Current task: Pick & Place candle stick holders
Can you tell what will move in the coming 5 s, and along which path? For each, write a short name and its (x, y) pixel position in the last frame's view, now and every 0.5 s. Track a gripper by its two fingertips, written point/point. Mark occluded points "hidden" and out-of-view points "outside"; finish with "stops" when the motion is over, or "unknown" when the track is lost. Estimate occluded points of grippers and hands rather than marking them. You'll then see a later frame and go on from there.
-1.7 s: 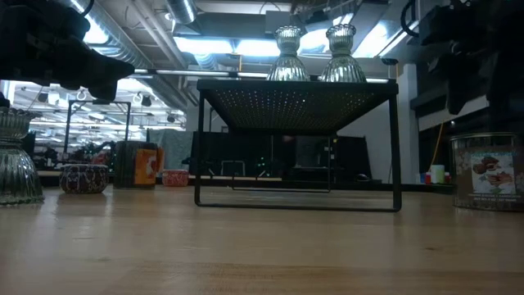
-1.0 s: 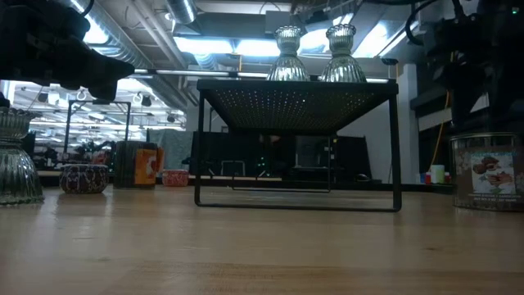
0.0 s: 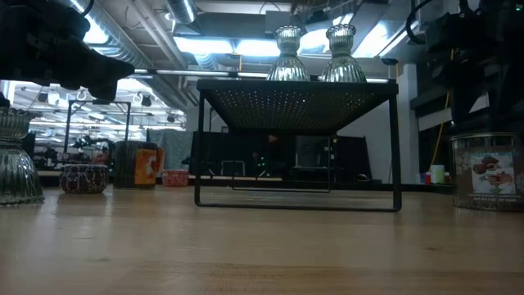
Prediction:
robot's right gripper: (504, 106)/(462, 118) (501, 108)/(460, 119) (493, 109)/(460, 119) (487, 111)/(455, 120) (481, 112)/(453, 121) (506, 106)/(465, 120) (508, 111)/(465, 124) (522, 110)/(470, 127) (515, 118)/(466, 131) (510, 127)/(462, 137) (512, 133)/(466, 141)

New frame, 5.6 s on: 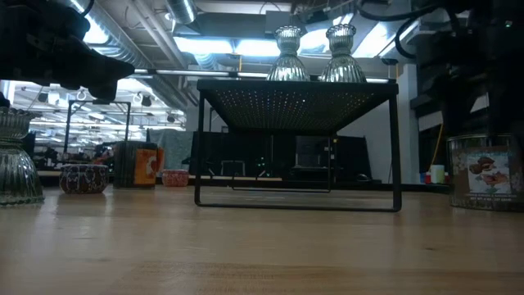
ribbed glass candle jar with picture label: (486, 172) (486, 172) (486, 172) (486, 172) (486, 172) (486, 172) (492, 157) (479, 124) (437, 92) (393, 81) (359, 90)
robot's right gripper: (499, 127)/(455, 134) (495, 128)/(453, 135) (497, 132)/(455, 138) (496, 138)/(456, 143) (499, 143)/(458, 147) (496, 143)/(460, 146) (506, 128)/(471, 134) (486, 96)/(461, 106) (436, 54)/(433, 67) (377, 55)/(381, 64) (351, 75)/(355, 79)

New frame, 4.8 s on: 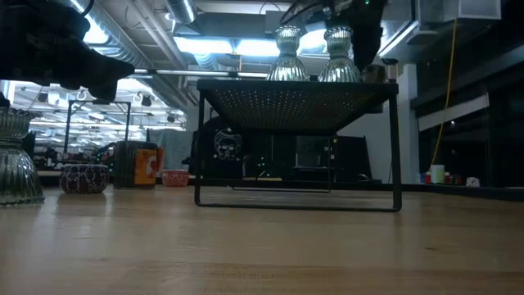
ribbed glass candle jar with picture label: (368, 88) (347, 93) hidden hidden hidden hidden hidden hidden hidden hidden hidden
robot's right gripper: (358, 70)/(362, 74) (340, 75)/(344, 78) (333, 72)/(335, 76) (316, 69)/(317, 75) (306, 78)/(307, 83) (306, 78)/(307, 83) (307, 78)/(308, 83) (306, 77)/(308, 83) (302, 46)/(304, 55) (301, 29)/(302, 41) (316, 13)/(314, 24)

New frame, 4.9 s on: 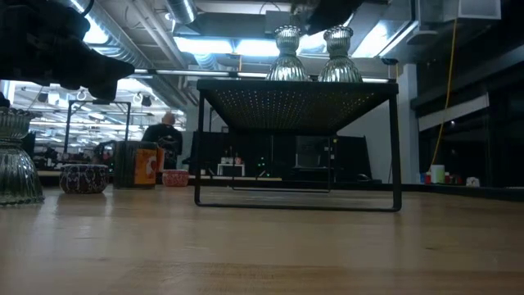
robot's right gripper: (310, 17)/(309, 30) (346, 6)/(343, 15) (392, 37)/(389, 43) (426, 72)/(420, 77) (421, 76)/(418, 79) (421, 71)/(420, 72) (421, 69)/(421, 69) (419, 67)/(419, 67) (426, 58)/(425, 59) stops

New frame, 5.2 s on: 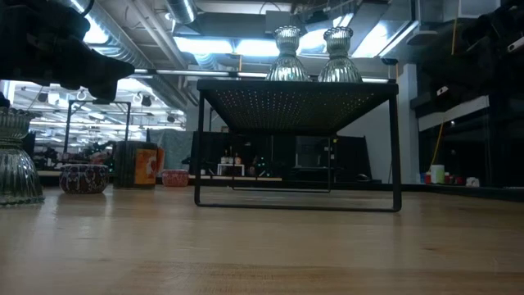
robot's left gripper: (131, 68)/(131, 67) (131, 68)/(131, 67) (131, 68)/(131, 67) (131, 68)/(131, 67) (131, 68)/(131, 67) (131, 66)/(131, 65) (131, 39)/(131, 39) (137, 12)/(137, 12) outside outside outside

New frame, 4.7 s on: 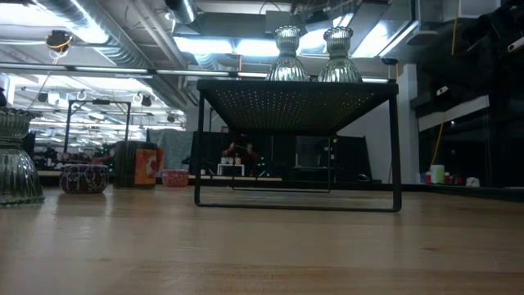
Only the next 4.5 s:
robot's left gripper: outside (224, 12)/(227, 0) (205, 54)/(215, 39) (198, 65)/(212, 48) (193, 67)/(209, 51) (200, 90)/(220, 79) (189, 121)/(212, 115) (178, 145)/(202, 142) (170, 160)/(194, 160) (166, 171)/(190, 175)

